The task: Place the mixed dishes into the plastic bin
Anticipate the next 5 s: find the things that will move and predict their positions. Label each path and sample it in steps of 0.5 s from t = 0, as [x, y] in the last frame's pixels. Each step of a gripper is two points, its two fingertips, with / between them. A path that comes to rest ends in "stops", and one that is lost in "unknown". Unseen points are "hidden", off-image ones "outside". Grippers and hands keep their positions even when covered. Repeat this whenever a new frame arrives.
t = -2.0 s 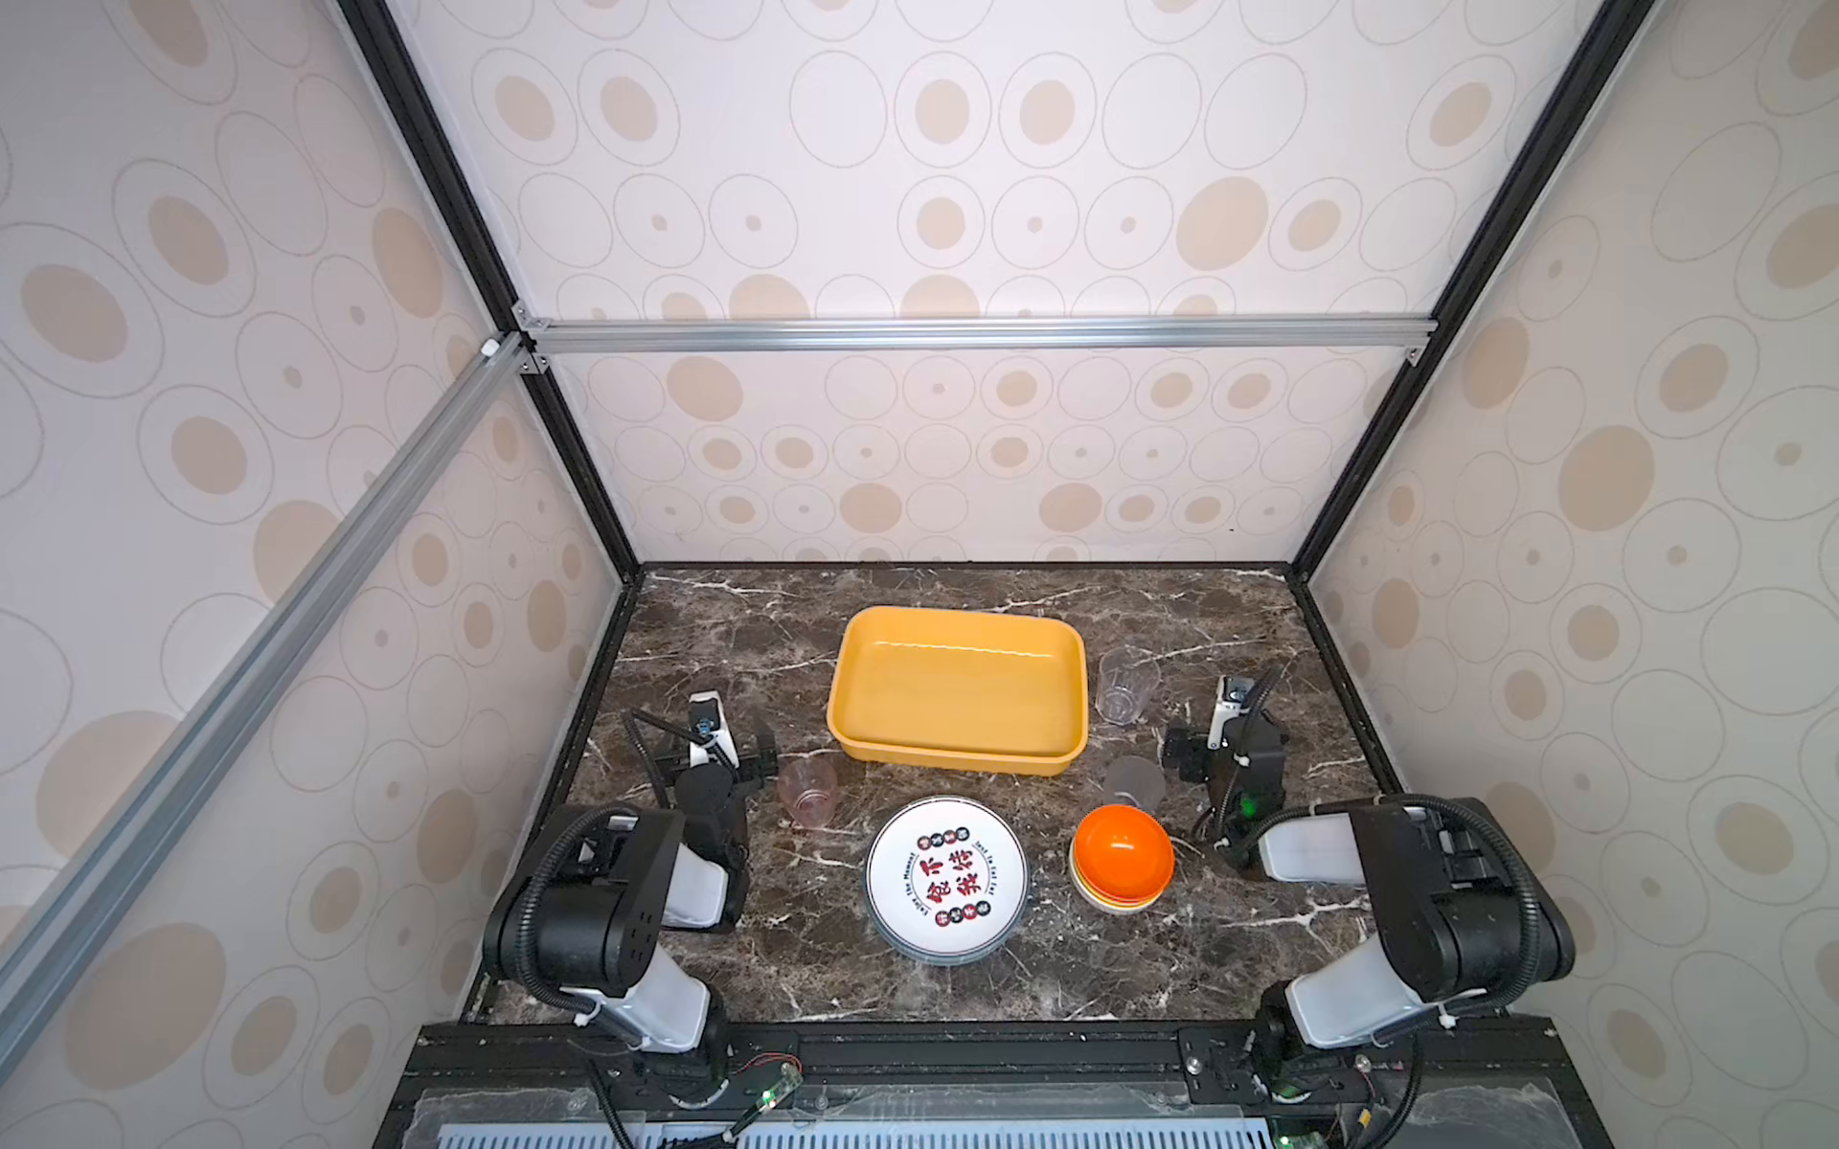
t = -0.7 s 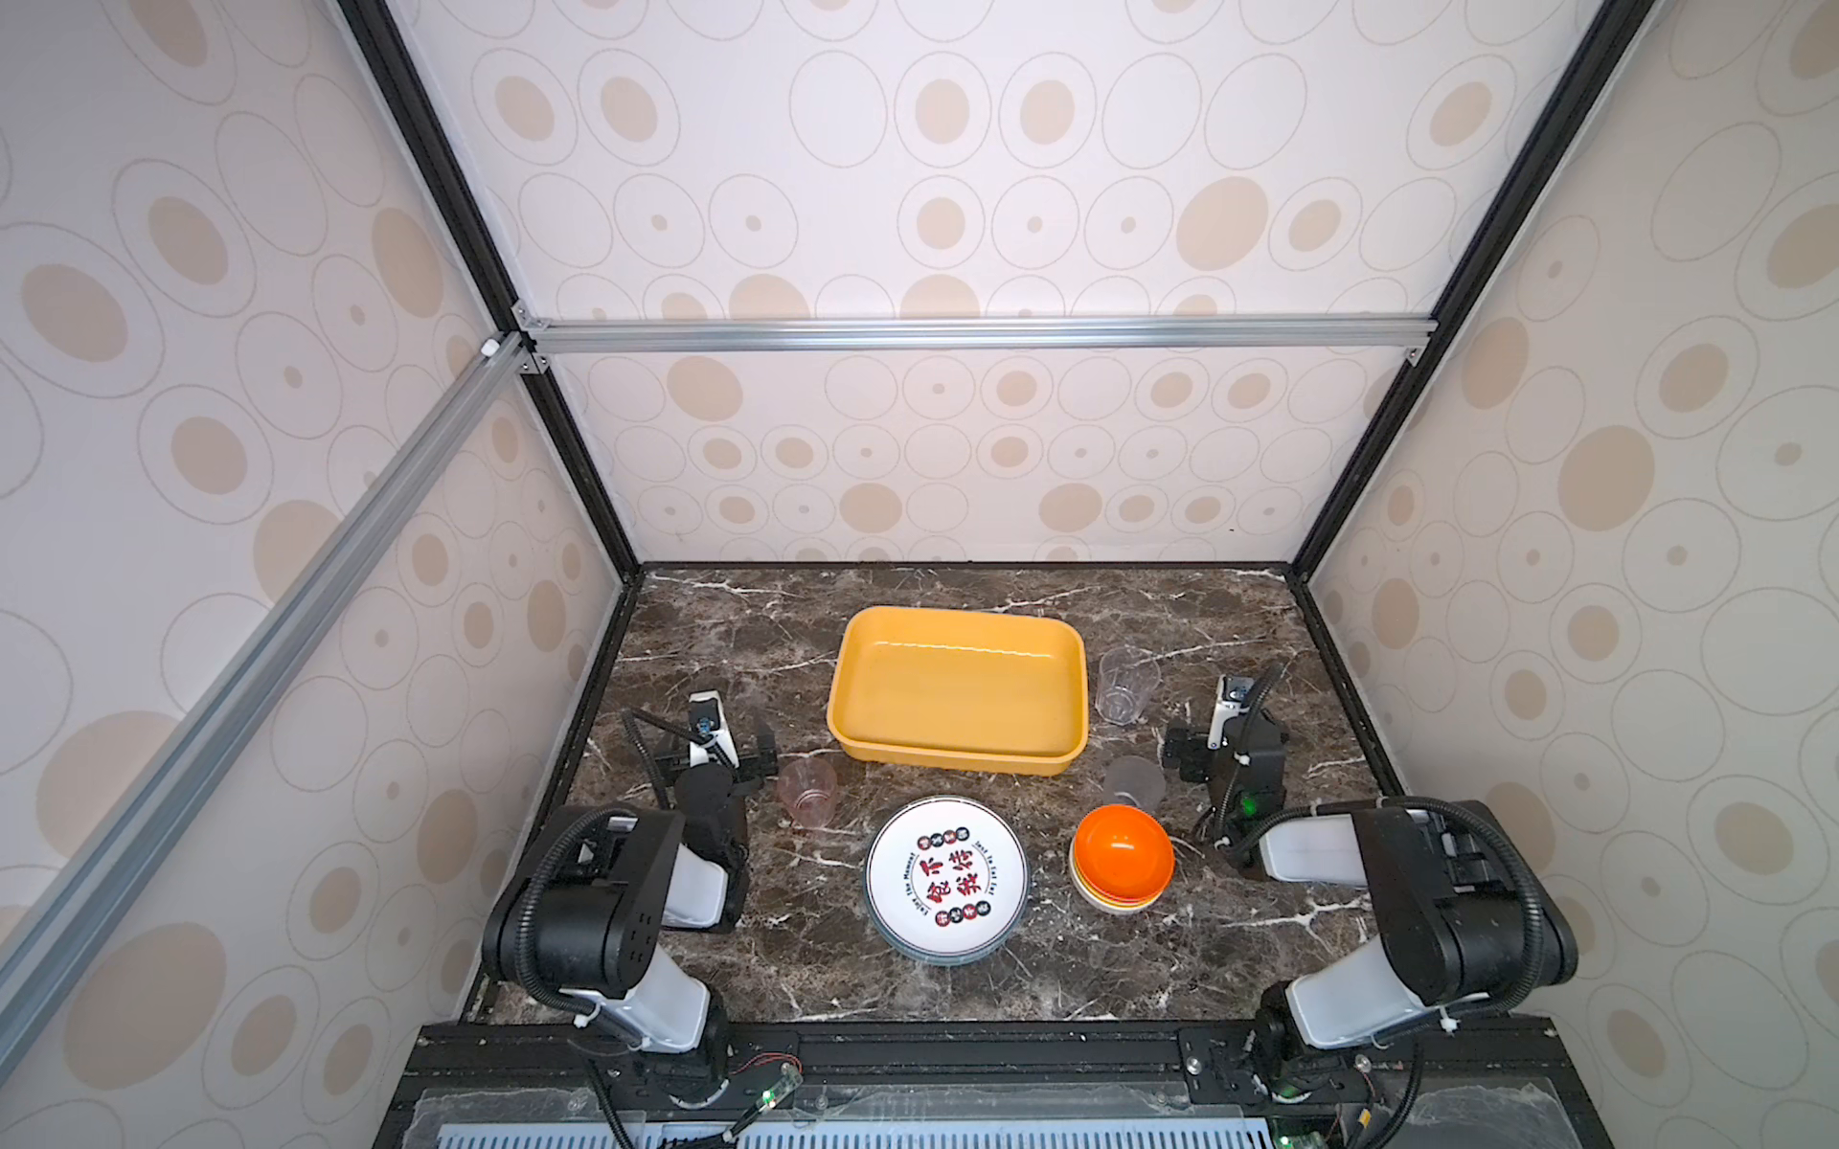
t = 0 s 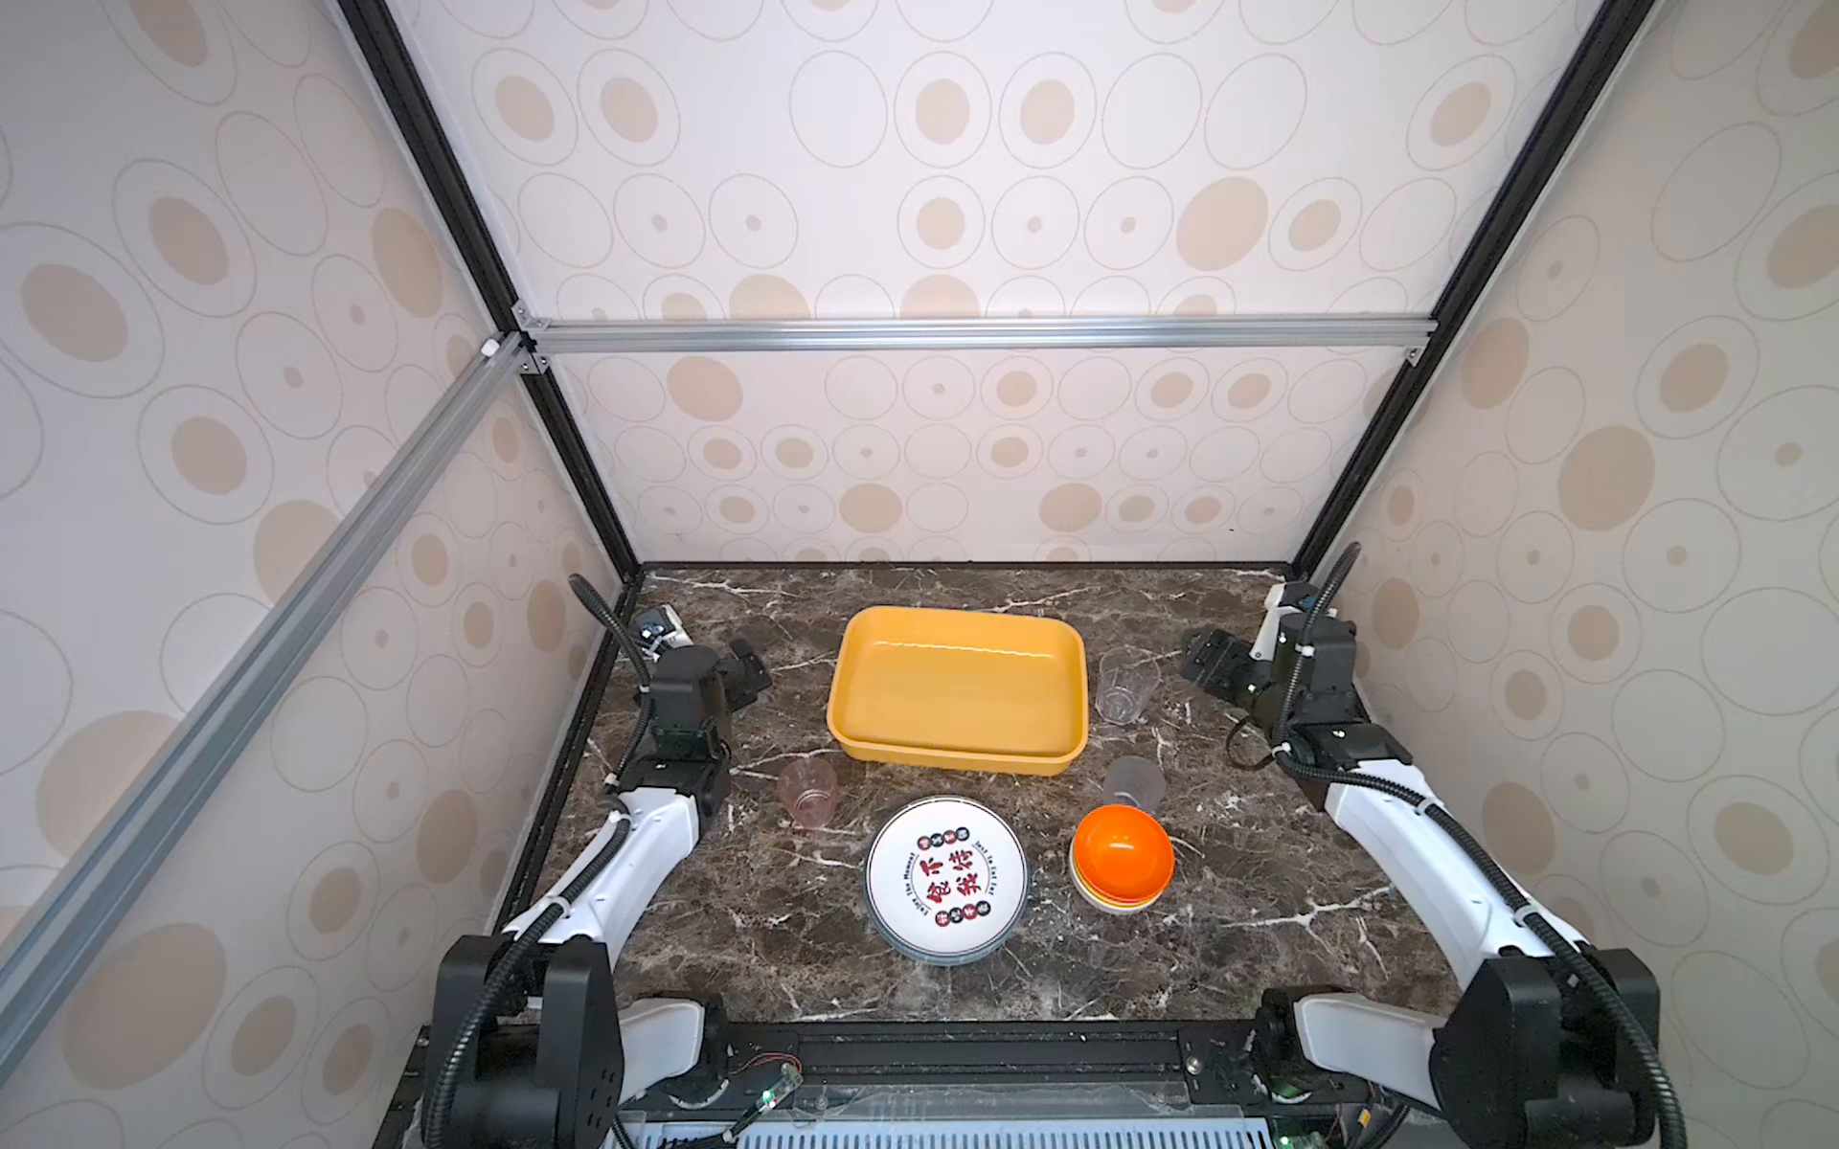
robot's left gripper: [671, 670]/[739, 637] [759, 720]/[799, 702] [828, 788]/[863, 775] [847, 864]/[883, 851] [849, 899]/[884, 885] [858, 901]/[890, 887] [863, 900]/[893, 887] [864, 901]/[893, 889] stops
robot's right gripper: [1189, 633]/[1245, 657] [1102, 679]/[1126, 692] [1027, 746]/[1049, 752] [1004, 781]/[1027, 783] [992, 807]/[1013, 807] [988, 822]/[1011, 822] [983, 827]/[1006, 826] [985, 827]/[1007, 826] [985, 830]/[1001, 829] [983, 832]/[994, 832] [982, 835]/[988, 835]

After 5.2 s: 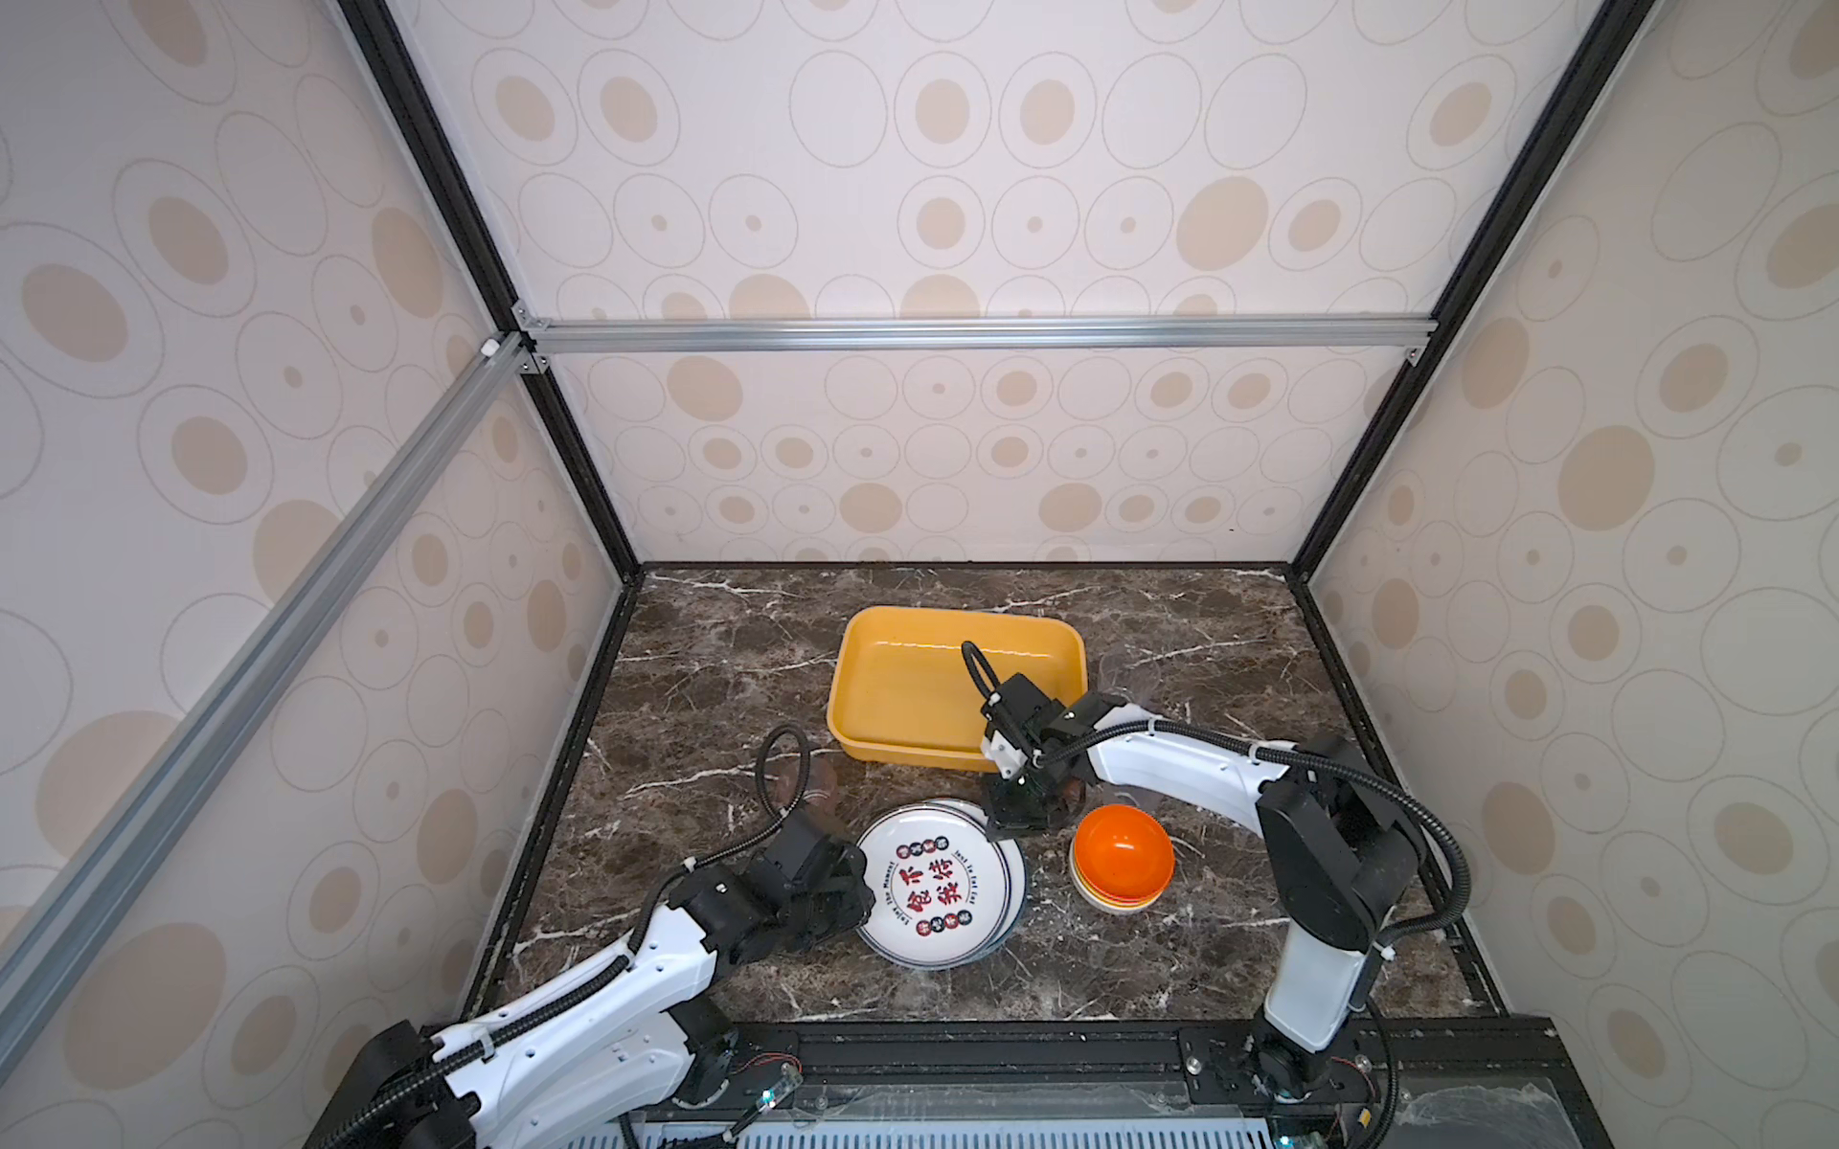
white plate with red characters: [931, 885] [933, 882] [931, 875] [942, 839] [957, 796] [960, 754] [966, 730] [971, 715] [964, 695] [945, 675] [928, 673]
robot's left gripper: [858, 907]/[874, 900] [866, 894]/[872, 892] [865, 884]/[869, 882] [873, 857]/[877, 855] [890, 807]/[894, 805] [885, 762]/[889, 760] [903, 743]/[906, 741] [900, 736]/[906, 731] [852, 736]/[884, 708] [833, 759]/[869, 730] [832, 768]/[868, 739]
robot's right gripper: [982, 836]/[988, 836] [986, 836]/[992, 836] [979, 817]/[993, 817] [1001, 768]/[1018, 769] [1028, 750]/[1049, 756] [1039, 732]/[1060, 744] [1030, 717]/[1043, 727] [1029, 709]/[1031, 710] [1021, 682]/[1022, 683] [997, 668]/[999, 670] [970, 666]/[972, 667]

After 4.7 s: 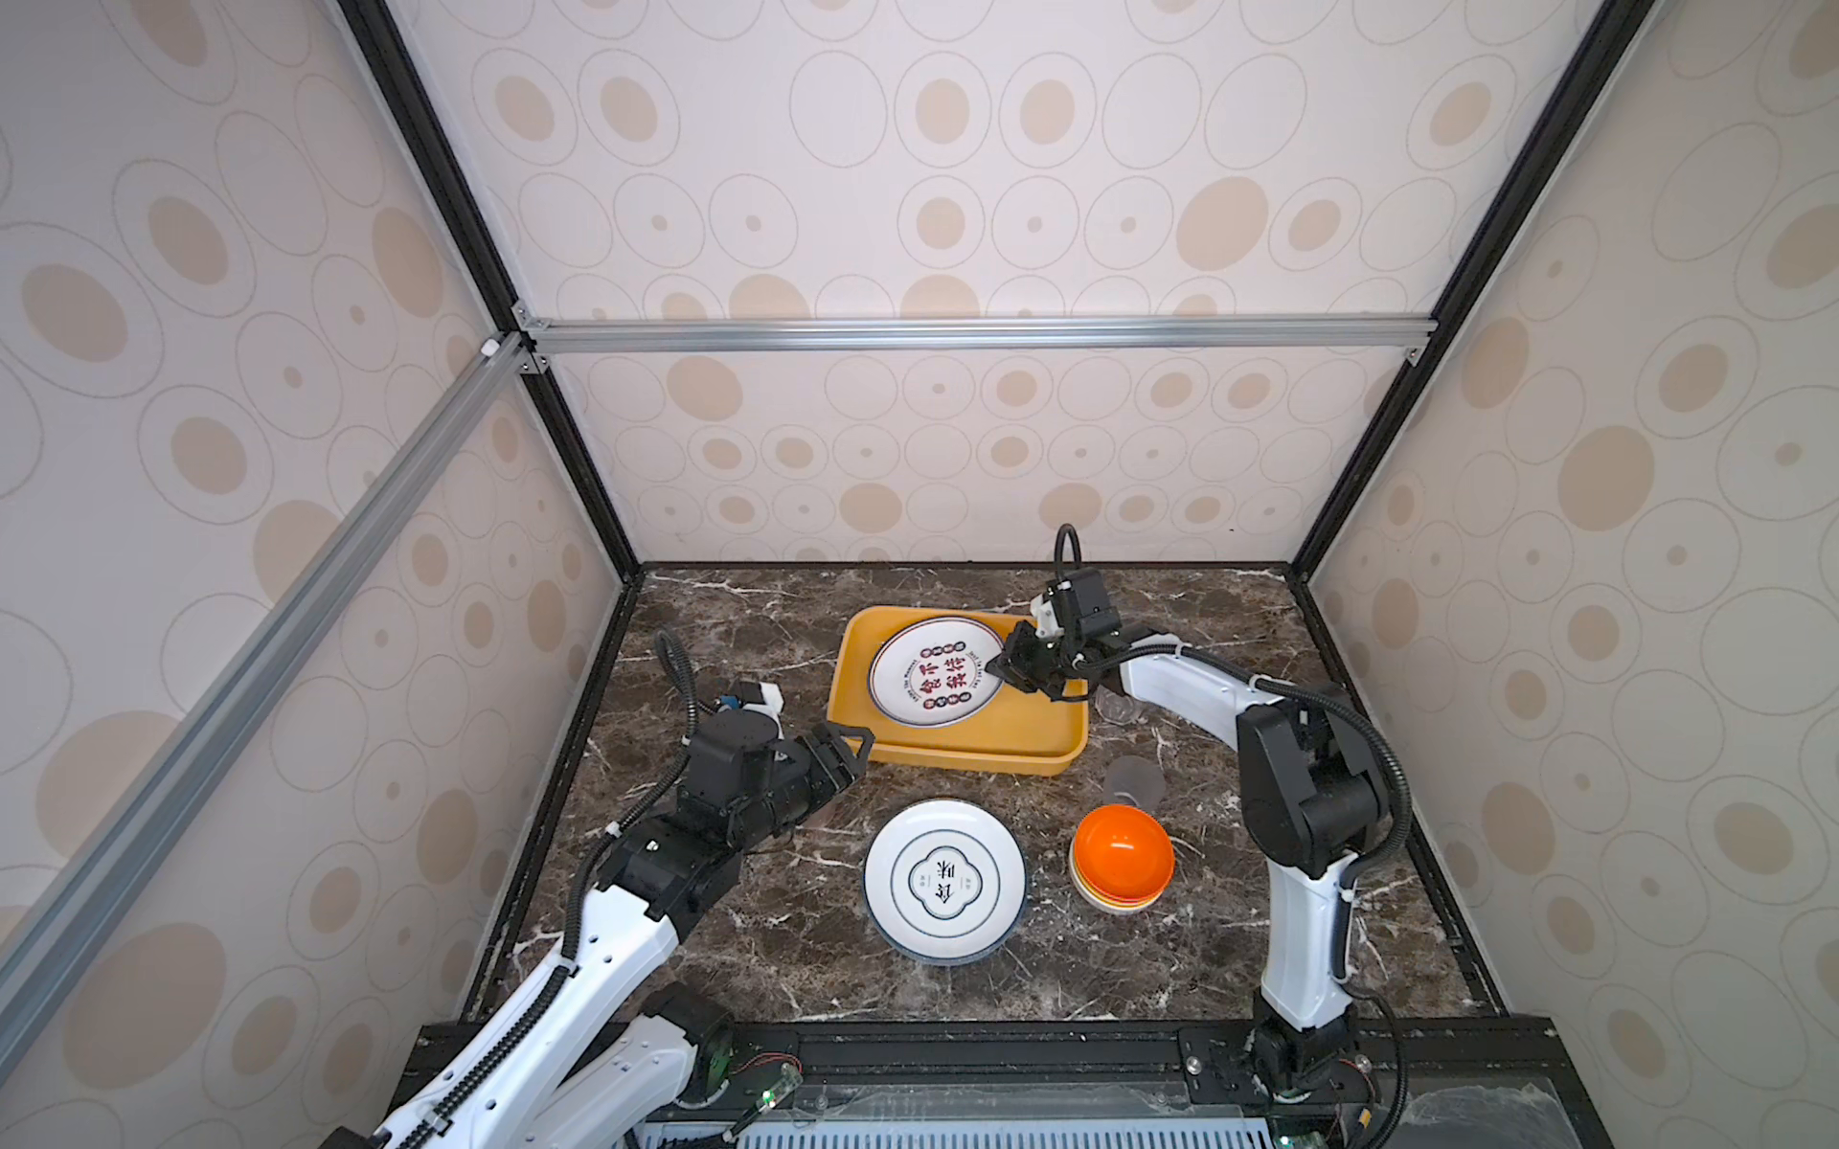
robot's left gripper: [833, 764]/[869, 735] [831, 772]/[868, 743] [831, 777]/[868, 748] [830, 780]/[867, 751] [831, 794]/[868, 765] [837, 823]/[874, 801] [853, 862]/[891, 846] [846, 894]/[888, 877] stops
robot's right gripper: [986, 664]/[988, 665] [967, 668]/[968, 669] [960, 673]/[961, 674] [960, 681]/[974, 692] [984, 664]/[1001, 675] [1004, 696]/[1028, 703] [1001, 767]/[1026, 768] [988, 806]/[1016, 805] [985, 825]/[1013, 822] stops

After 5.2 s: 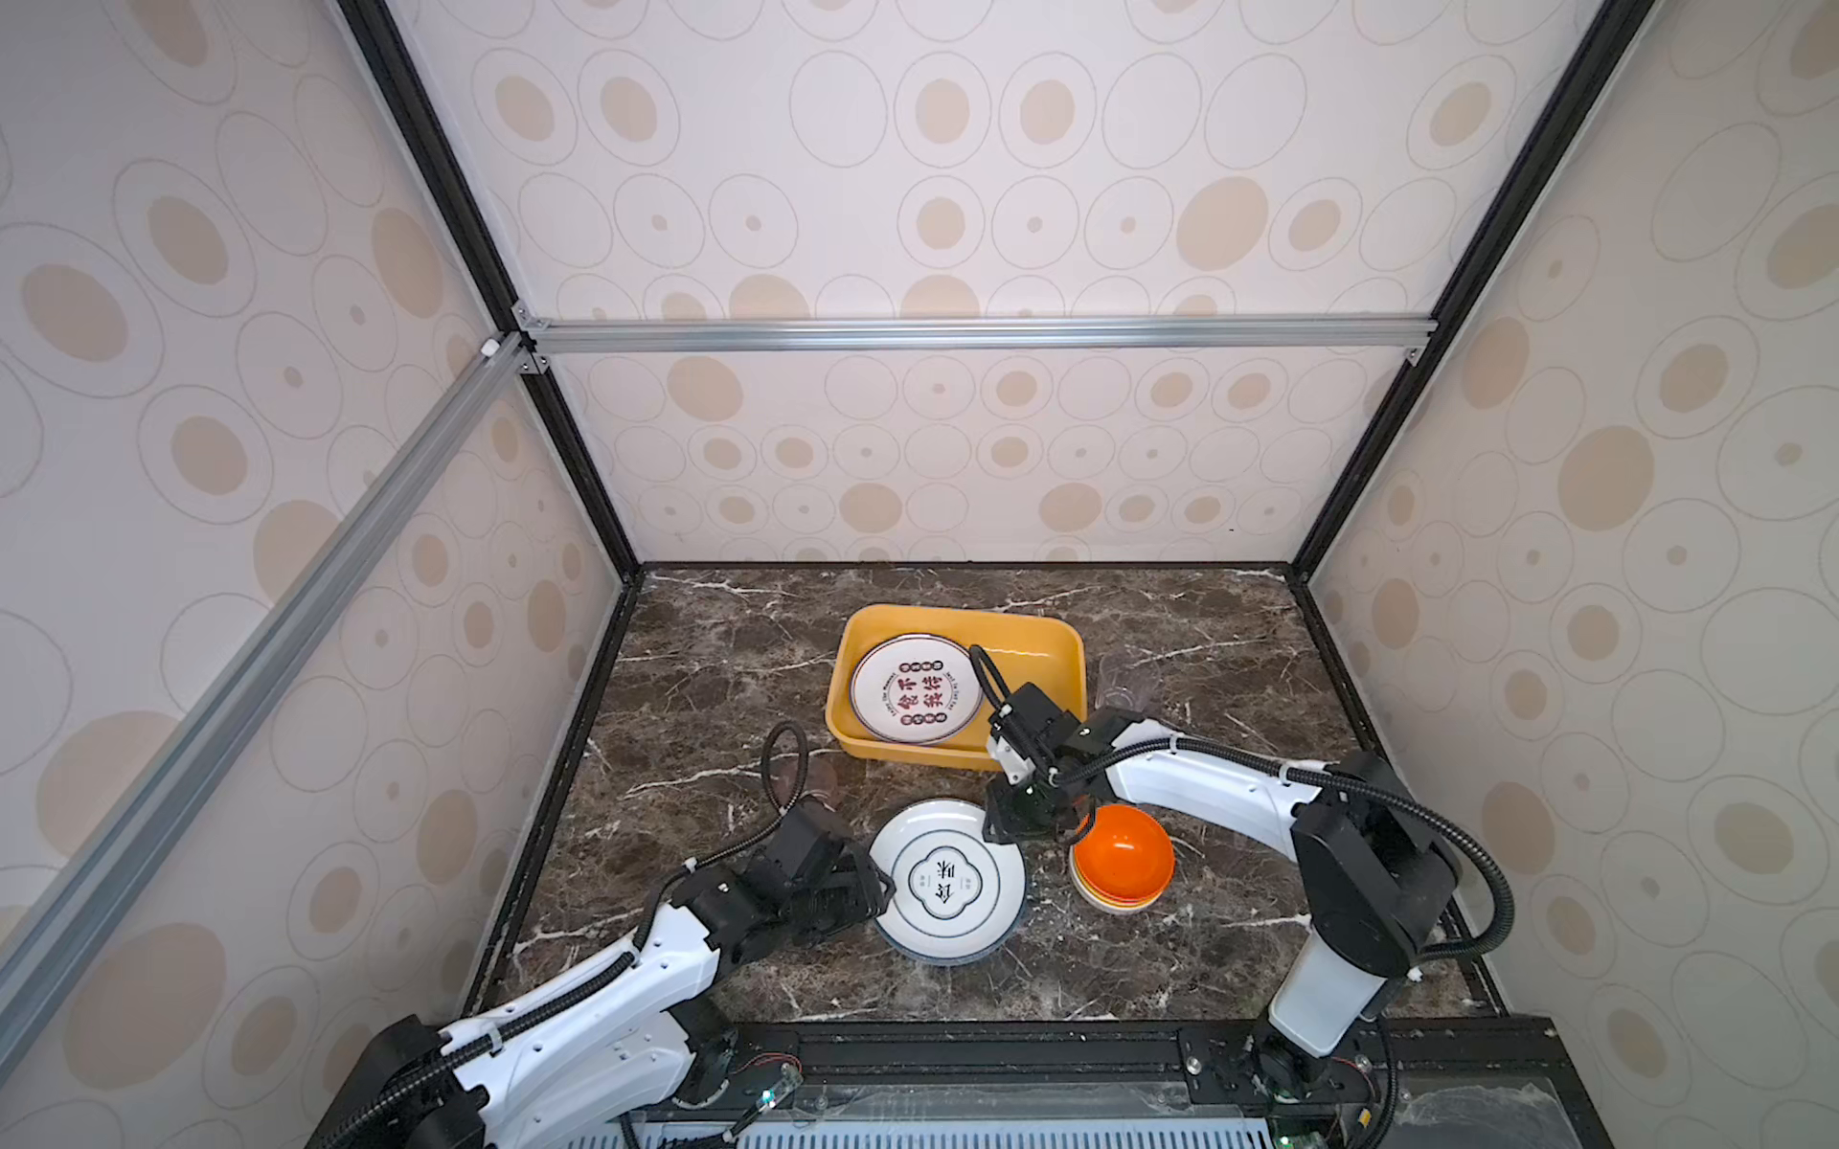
white plate with black emblem: [945, 879] [945, 879] [945, 880] [945, 882] [942, 885] [939, 888] [935, 889] [930, 874] [941, 833] [951, 776] [963, 757]
robot's left gripper: [857, 905]/[893, 888] [857, 905]/[893, 888] [856, 907]/[892, 890] [857, 908]/[893, 890] [859, 907]/[892, 891] [864, 902]/[885, 892] [870, 894]/[875, 892] [864, 876]/[868, 875] [873, 838]/[877, 837] [885, 785]/[888, 783] [898, 767]/[901, 765]
robot's right gripper: [979, 836]/[1004, 833] [983, 834]/[1010, 831] [983, 834]/[1007, 832] [980, 835]/[1002, 832] [974, 837]/[995, 835] [971, 839]/[990, 837] [969, 843]/[990, 842] [979, 823]/[1003, 821] [1012, 775]/[1036, 777] [1034, 761]/[1056, 768] [1033, 741]/[1049, 750]

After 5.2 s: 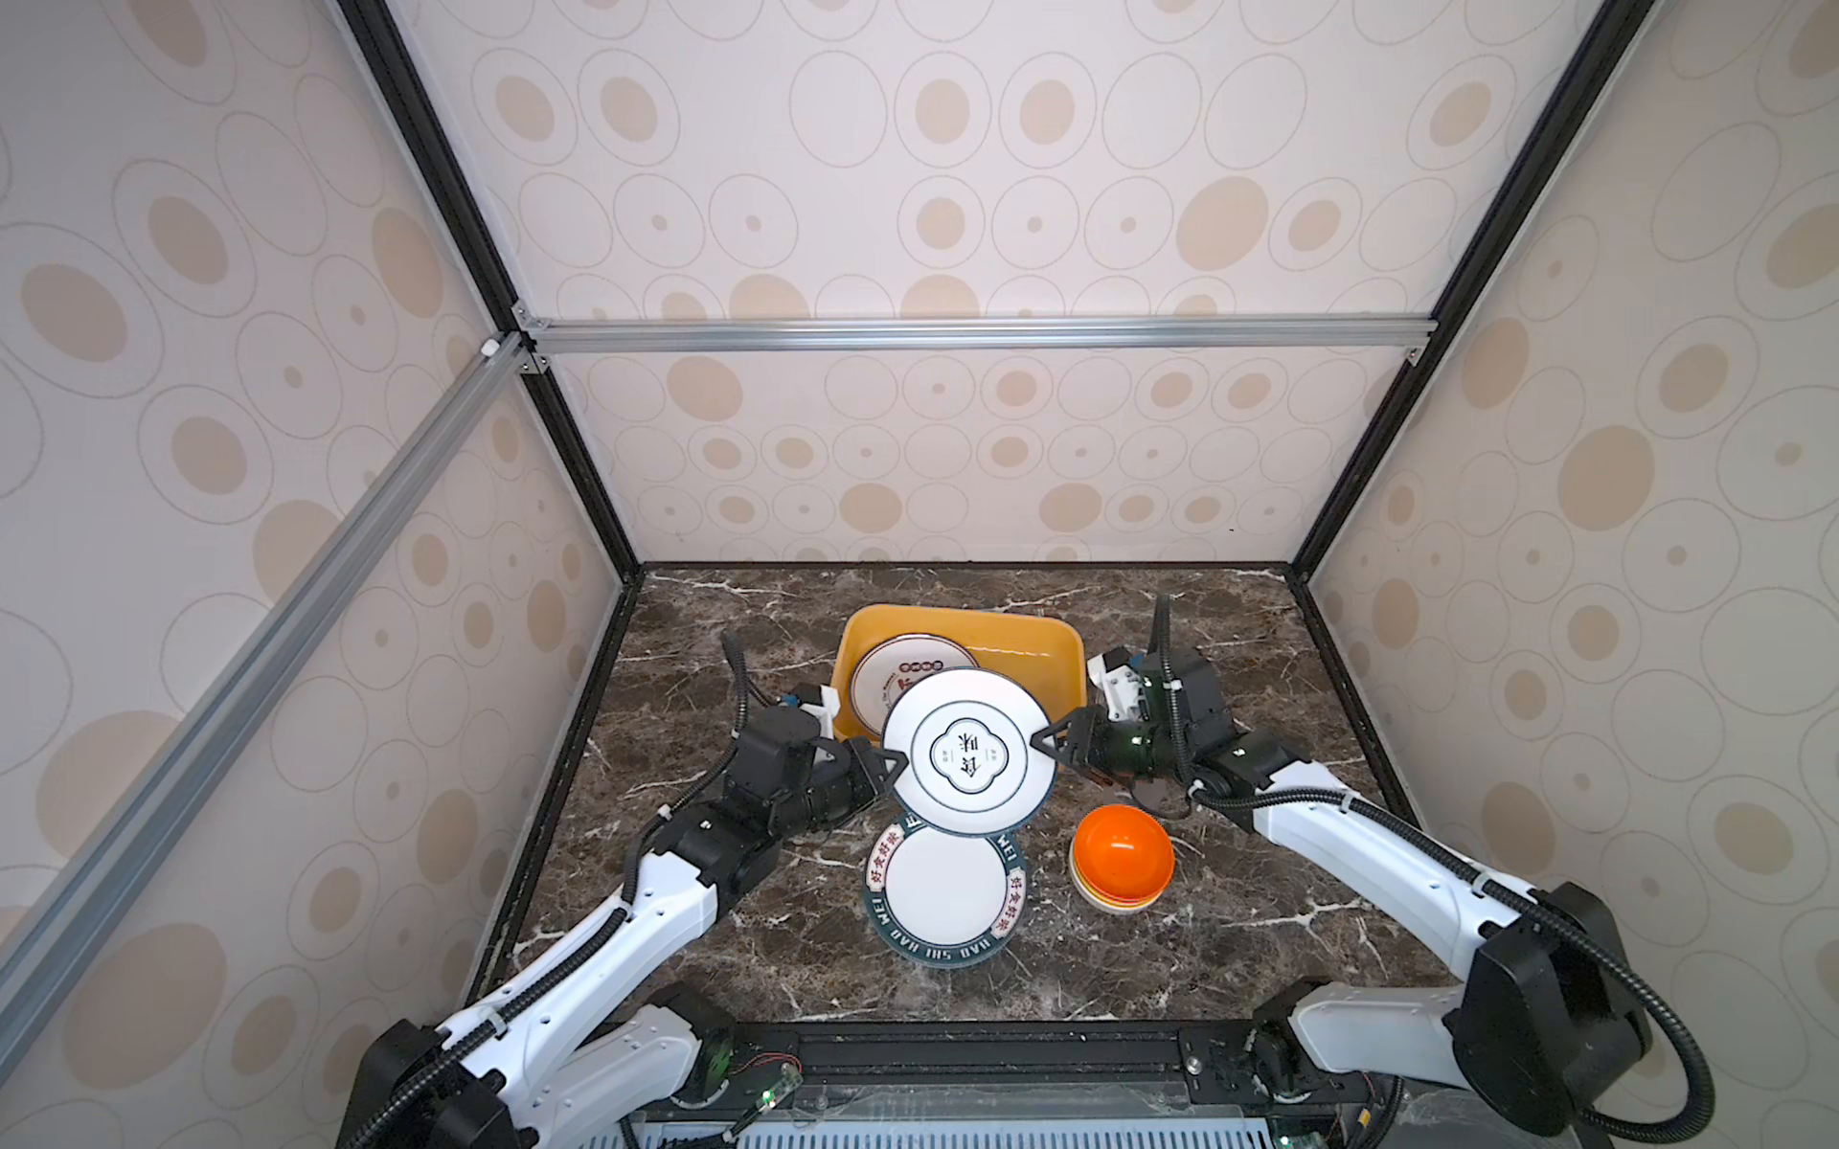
white plate with black emblem: [968, 750] [972, 744] [974, 727] [965, 700] [952, 685] [945, 681] [937, 675] [933, 677] stops
robot's left gripper: [902, 762]/[905, 759] [904, 753]/[908, 749] [879, 748]/[903, 727] [857, 769]/[883, 748] [852, 778]/[879, 755] stops
robot's right gripper: [1031, 739]/[1044, 747] [1033, 729]/[1035, 730] [1040, 718]/[1041, 719] [1024, 689]/[1026, 690] [1005, 671]/[1007, 672] [997, 674]/[999, 676] [990, 669]/[992, 670] stops

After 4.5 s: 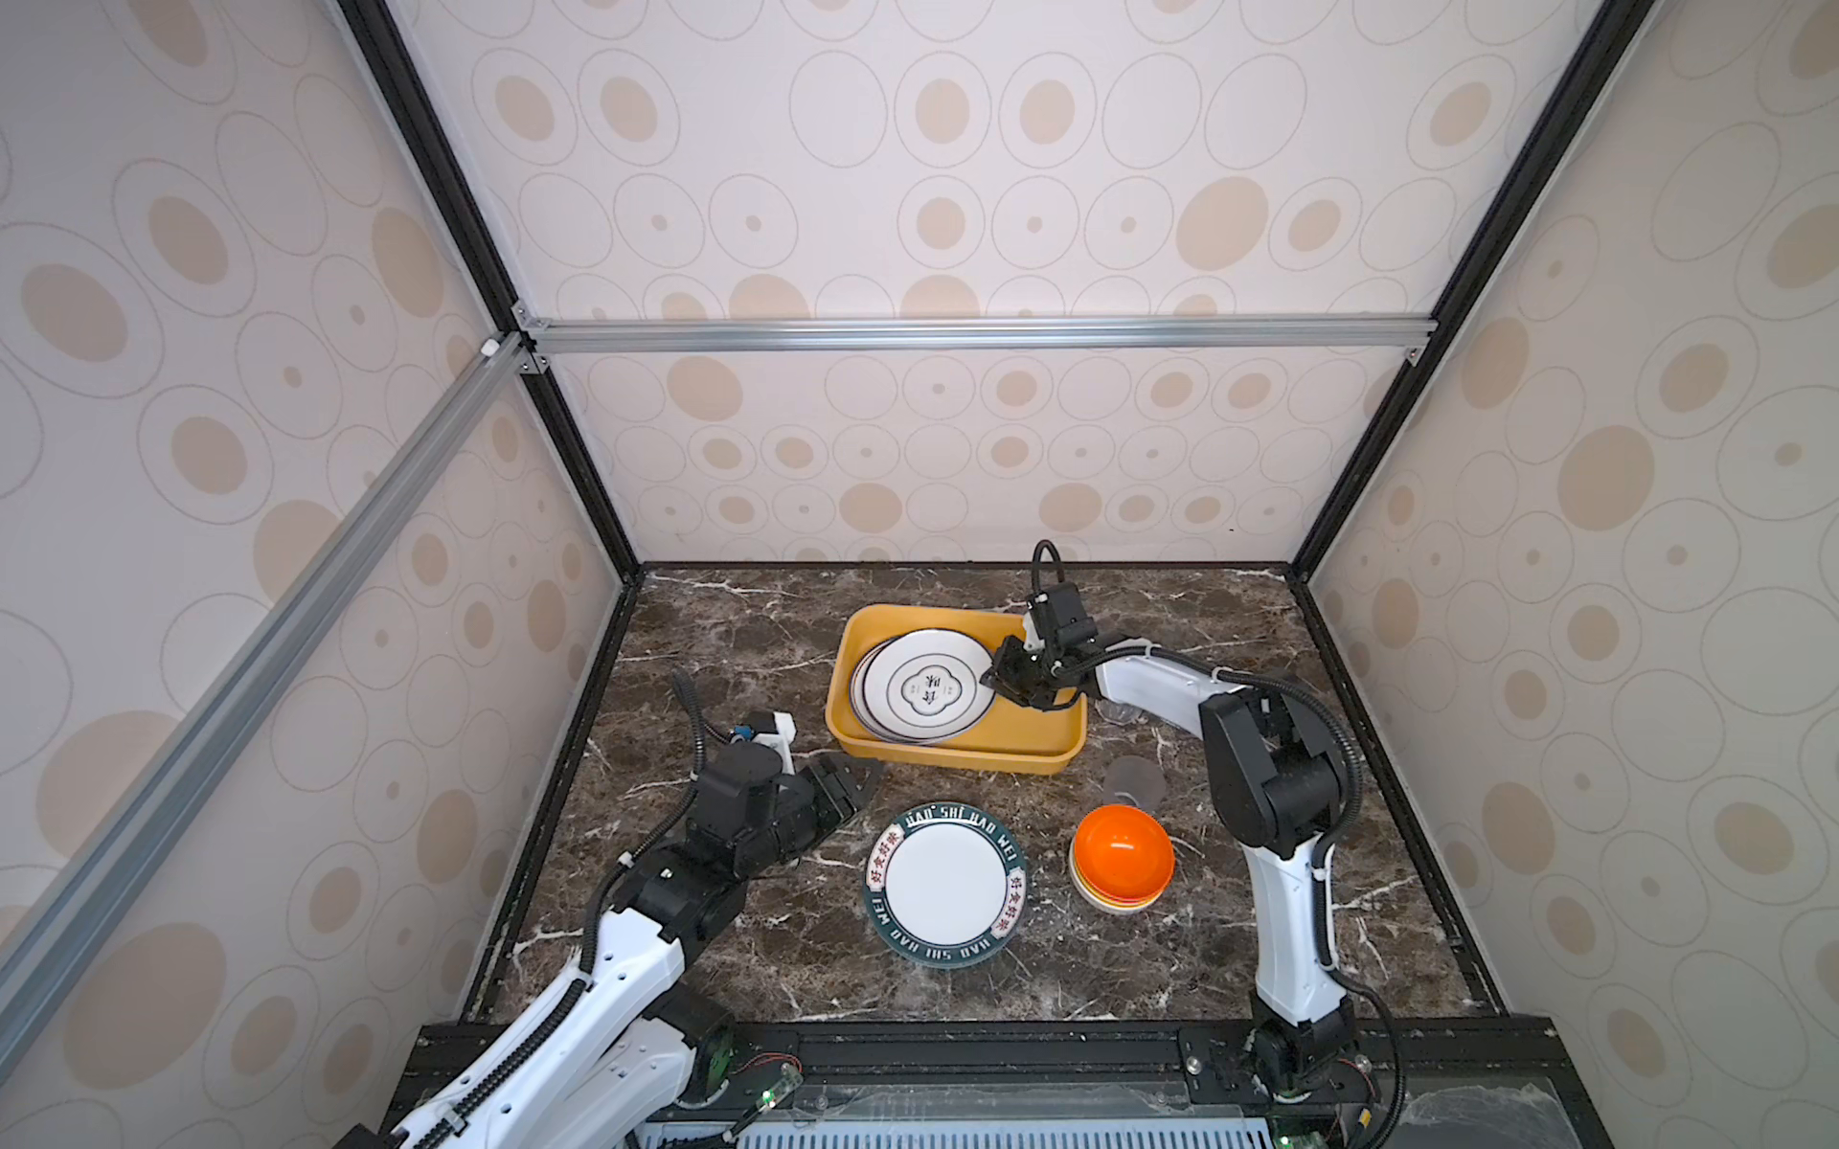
robot's left gripper: [851, 790]/[879, 767] [851, 792]/[878, 769] [849, 802]/[879, 779] [858, 832]/[891, 816] [859, 864]/[896, 850] [858, 896]/[896, 881] stops
robot's right gripper: [980, 675]/[989, 681] [979, 673]/[986, 678] [990, 677]/[1002, 683] [1009, 718]/[1027, 723] [999, 784]/[1023, 787] [989, 818]/[1014, 818] [986, 834]/[1013, 833] stops

